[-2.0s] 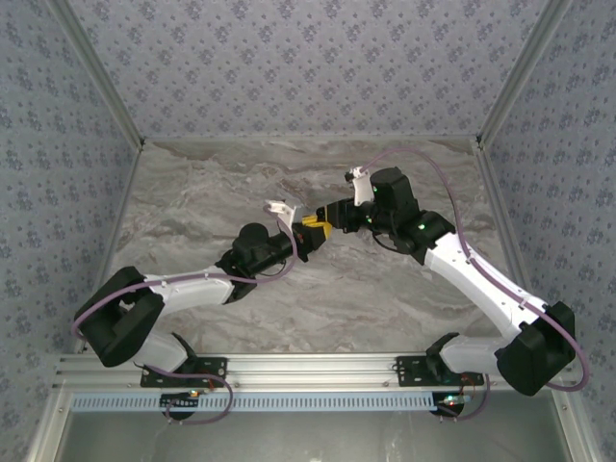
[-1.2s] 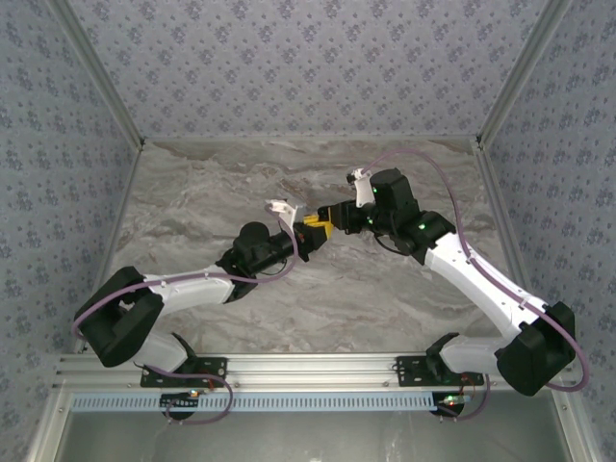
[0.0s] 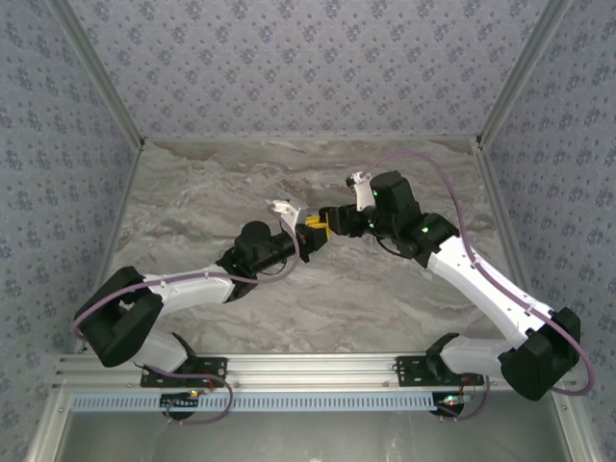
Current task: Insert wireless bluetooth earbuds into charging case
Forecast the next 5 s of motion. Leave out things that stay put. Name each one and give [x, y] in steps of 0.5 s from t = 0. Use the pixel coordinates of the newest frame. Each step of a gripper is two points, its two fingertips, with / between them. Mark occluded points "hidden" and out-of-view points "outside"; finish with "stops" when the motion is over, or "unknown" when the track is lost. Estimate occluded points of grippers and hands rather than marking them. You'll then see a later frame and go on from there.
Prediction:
black charging case: [326, 216] [326, 216] [326, 216] [326, 216] [326, 217] [326, 218] [326, 218] [325, 218] [324, 220] [313, 228] [297, 235]
robot's left gripper: [329, 220]/[332, 223] [330, 221]/[333, 224] [329, 220]/[332, 223] [329, 221]/[332, 224] [328, 222]/[332, 225] [329, 223]/[332, 227] [328, 223]/[331, 226] [328, 223]/[331, 226] [327, 223]/[330, 227] [312, 230]/[316, 233] [296, 239]/[299, 242]
robot's right gripper: [330, 213]/[343, 208] [330, 213]/[340, 210] [327, 214]/[336, 210] [326, 217]/[334, 213] [326, 218]/[337, 213] [325, 216]/[339, 210] [329, 210]/[344, 204] [329, 212]/[345, 207] [330, 210]/[347, 204] [360, 197]/[378, 195] [350, 212]/[364, 211]

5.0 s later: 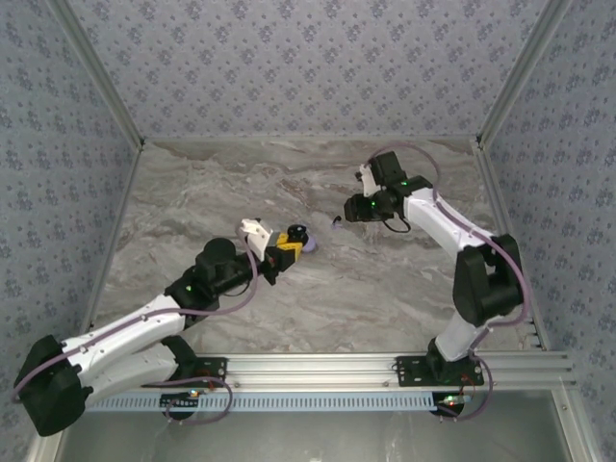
black earbud: [337, 219] [337, 219] [337, 219] [337, 219] [339, 220] [354, 226] [365, 235] hidden [344, 258] stops
robot's right gripper: [351, 212]/[364, 211] [338, 210]/[350, 210] [335, 212]/[346, 211] [335, 215]/[345, 214] [340, 215]/[347, 214] [354, 218]/[360, 217] [362, 233]/[368, 233] [342, 251]/[348, 249] stops

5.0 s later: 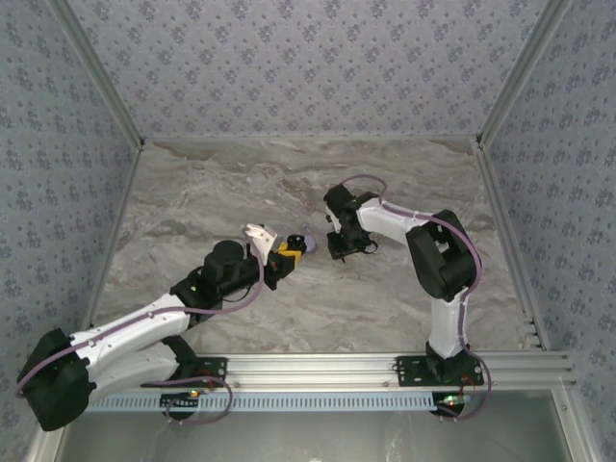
black charging case: [296, 244] [296, 244] [296, 244] [296, 244] [297, 246] [301, 246] [306, 242] [310, 237] [314, 235] [317, 234] [317, 231]
robot's left gripper: [295, 248]/[299, 251] [295, 248]/[299, 251] [295, 248]/[299, 251] [295, 248]/[299, 251] [296, 249]/[299, 252] [300, 250]/[304, 253] [306, 244]/[309, 246] [310, 240]/[314, 242] [315, 238]/[319, 240] [317, 237]/[321, 239] [320, 232]/[324, 234]
robot's right gripper: [339, 253]/[349, 250] [341, 253]/[349, 250] [340, 253]/[348, 250] [341, 253]/[348, 250] [345, 250]/[351, 249] [353, 247]/[358, 247] [347, 237]/[352, 237] [341, 217]/[346, 217] [327, 215]/[332, 214] [319, 214]/[324, 213] [317, 214]/[322, 213]

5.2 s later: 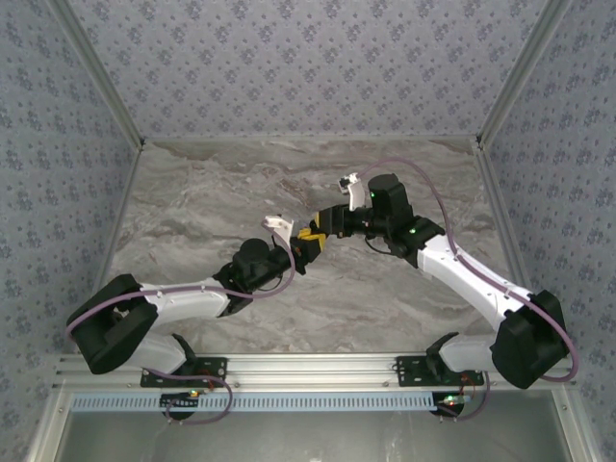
robot's right gripper: [317, 214]/[321, 213] [317, 214]/[321, 213] [316, 215]/[321, 213] [316, 216]/[321, 214] [316, 218]/[322, 215] [316, 222]/[324, 218] [317, 224]/[323, 221] [312, 229]/[323, 221] [316, 227]/[330, 219] [324, 224]/[332, 219] [322, 225]/[332, 220]

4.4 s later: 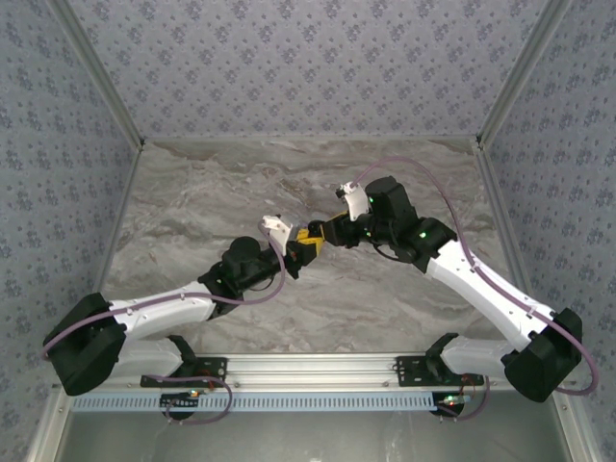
black charging case: [317, 230] [318, 232] [322, 236] [327, 243] [331, 249] [332, 250] [330, 248] [314, 230] [293, 212] [295, 202] [305, 199]
robot's left gripper: [317, 234]/[321, 237] [319, 236]/[322, 240] [320, 238]/[323, 241] [325, 246]/[328, 250] [330, 252]/[332, 257] [332, 251]/[334, 256] [332, 249]/[335, 254] [319, 231]/[322, 235] [287, 206]/[292, 206] [295, 202]/[300, 202] [308, 200]/[313, 199]
robot's right gripper: [323, 224]/[331, 219] [323, 224]/[332, 219] [322, 225]/[333, 219] [351, 215]/[359, 213] [345, 227]/[349, 225] [338, 231]/[342, 230] [338, 232]/[341, 230] [358, 221]/[366, 218] [367, 222]/[376, 220] [368, 227]/[377, 225] [368, 229]/[378, 227]

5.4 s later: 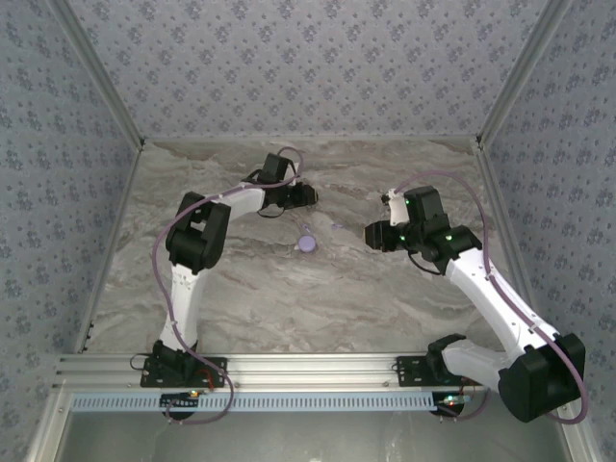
purple charging case: [307, 244] [307, 244] [307, 244] [307, 244] [307, 244] [307, 245] [307, 251] [308, 259] stops
robot's left gripper: [310, 197]/[317, 196] [296, 195]/[313, 193] [287, 206]/[305, 209] [294, 228]/[314, 236] [300, 229]/[319, 238] [301, 236]/[318, 244] [303, 245]/[317, 251] [305, 256]/[322, 262] [292, 246]/[309, 249] [283, 258]/[291, 259] [288, 262]/[295, 262]
robot's right gripper: [369, 231]/[378, 230] [370, 232]/[380, 230] [370, 237]/[383, 235] [368, 237]/[383, 236] [369, 238]/[385, 236] [369, 238]/[385, 237] [368, 240]/[385, 238] [366, 248]/[382, 247] [348, 258]/[363, 257] [323, 262]/[329, 261] [321, 259]/[326, 258]

